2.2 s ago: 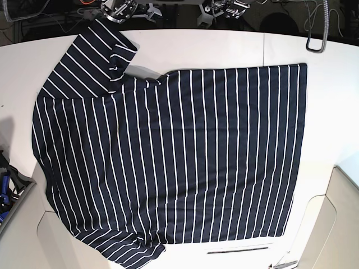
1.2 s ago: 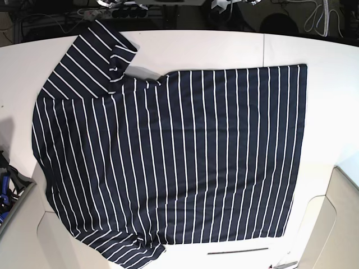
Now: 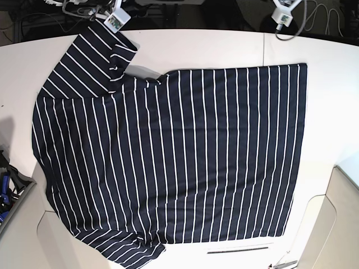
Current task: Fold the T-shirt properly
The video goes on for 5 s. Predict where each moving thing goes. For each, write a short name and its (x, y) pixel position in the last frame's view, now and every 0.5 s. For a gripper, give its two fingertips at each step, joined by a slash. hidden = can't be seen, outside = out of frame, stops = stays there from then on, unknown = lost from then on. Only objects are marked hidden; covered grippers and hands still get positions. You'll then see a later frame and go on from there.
navy white-striped T-shirt: (165, 151) (165, 151) (165, 151) (165, 151) (165, 151) (165, 152) (164, 152) (165, 155) (166, 164) (166, 178) (165, 184)
robot's left gripper: (257, 1)/outside (293, 34)/(283, 31) (306, 51)/(288, 47) (313, 63)/(295, 60) (318, 72)/(302, 71) (299, 72)/(283, 70) (290, 69)/(286, 68) (299, 84)/(298, 84) (310, 105)/(309, 105) (304, 144)/(302, 144) (295, 162)/(294, 162)
robot's right gripper: outside/(144, 2) (112, 37)/(98, 47) (61, 64)/(48, 68) (60, 57)/(47, 58) (60, 56)/(48, 56) (82, 53)/(69, 54) (86, 52)/(85, 52) (83, 54)/(82, 54) (57, 100)/(56, 100) (52, 146)/(52, 146) (66, 178)/(66, 178)

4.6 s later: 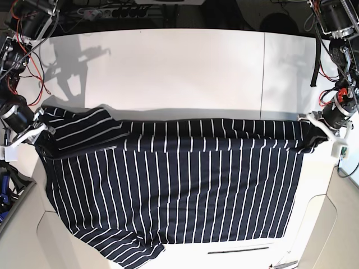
navy white-striped T-shirt: (165, 182) (165, 184) (165, 185) (165, 186) (165, 186) (165, 186) (166, 186) (166, 176) (166, 157) (166, 136) (165, 126)
robot's left gripper: (305, 148)/(303, 148) (296, 165)/(295, 165) (303, 158)/(290, 160) (314, 138)/(303, 142) (304, 129)/(292, 134) (305, 131)/(293, 138) (302, 137)/(301, 137) (309, 139)/(308, 139) (317, 117)/(316, 117) (323, 88)/(322, 88) (317, 74)/(316, 74)
robot's right gripper: (53, 154)/(52, 154) (69, 182)/(69, 182) (73, 183)/(62, 177) (35, 156)/(27, 148) (38, 134)/(30, 126) (53, 144)/(46, 135) (66, 142)/(66, 142) (53, 143)/(52, 142) (51, 107)/(51, 107) (50, 79)/(50, 79) (46, 68)/(45, 68)

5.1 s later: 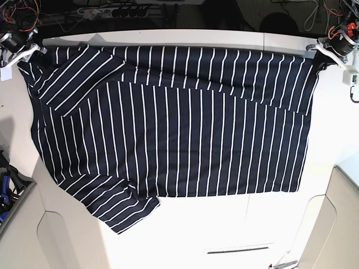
robot's left gripper: (315, 71)/(314, 71) (317, 70)/(310, 70) (325, 70)/(315, 71) (348, 79)/(339, 81) outside/(355, 124) (355, 146)/(339, 145) (327, 170)/(312, 171) (316, 170)/(300, 173) (301, 167)/(286, 172) stops
robot's right gripper: (46, 68)/(45, 67) (47, 66)/(44, 65) (37, 71)/(27, 66) outside (0, 144)/outside (21, 180)/(10, 174) (34, 181)/(22, 176) (37, 171)/(26, 166) (51, 171)/(39, 166) (44, 168)/(31, 163) (51, 166)/(39, 160)

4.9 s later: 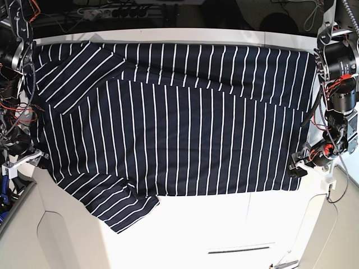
navy white-striped T-shirt: (164, 124) (165, 124) (165, 124) (164, 122) (162, 115) (159, 108) (157, 103) stops
robot's left gripper: (300, 167)/(285, 171) (295, 168)/(280, 172) (286, 168)/(285, 169) (294, 181)/(294, 181) (303, 172)/(302, 172) (301, 144)/(301, 144) (296, 127)/(296, 127) (288, 122)/(287, 122) stops
robot's right gripper: (49, 165)/(37, 159) (69, 171)/(58, 165) (63, 172)/(63, 171) (62, 177)/(62, 177) (53, 163)/(52, 163) (48, 143)/(47, 143) (44, 123)/(44, 123) (36, 136)/(23, 132) (36, 173)/(22, 168) (68, 166)/(54, 164) (80, 166)/(75, 165)

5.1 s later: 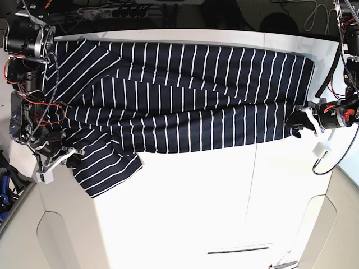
navy white-striped T-shirt: (156, 102) (155, 102) (161, 90) (162, 86) (163, 82) stops
robot's left gripper: (288, 124)/(287, 124) (300, 130)/(299, 129) (302, 126)/(301, 125) (309, 117)/(308, 116) (307, 91)/(302, 88) (317, 98)/(306, 92) (330, 101)/(315, 98) (328, 104)/(310, 101) (326, 95)/(311, 94) (325, 97)/(310, 97) (308, 93)/(292, 90)
robot's right gripper: (78, 164)/(78, 163) (71, 174)/(71, 174) (46, 144)/(46, 144) (31, 108)/(31, 108) (43, 85)/(43, 85) (38, 83)/(27, 79) (12, 94)/(5, 89) (32, 96)/(32, 96) (57, 87)/(57, 87) stops

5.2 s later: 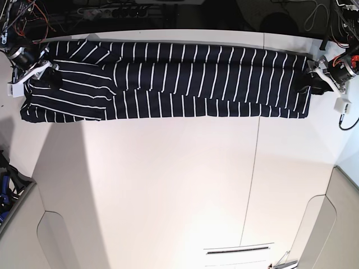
navy white-striped T-shirt: (164, 81) (164, 81) (164, 81) (163, 80) (167, 86) (173, 96) (157, 95) (150, 95) (151, 95) (152, 95) (137, 91)
robot's left gripper: (311, 94)/(295, 90) (317, 99)/(300, 95) (307, 94)/(290, 90) (294, 91)/(291, 90) (307, 117)/(306, 117) (325, 144)/(323, 143) (250, 130)/(249, 128) (205, 119)/(198, 114) (191, 125)/(177, 112) (192, 125)/(177, 112) (213, 128)/(199, 115)
robot's right gripper: (58, 85)/(58, 85) (58, 85)/(58, 85) (58, 85)/(58, 85) (59, 85)/(59, 85) (49, 94)/(46, 93) (32, 103)/(28, 101) (33, 103)/(28, 101) (38, 98)/(28, 94) (62, 86)/(53, 81) (81, 84)/(74, 82) (52, 84)/(51, 83)

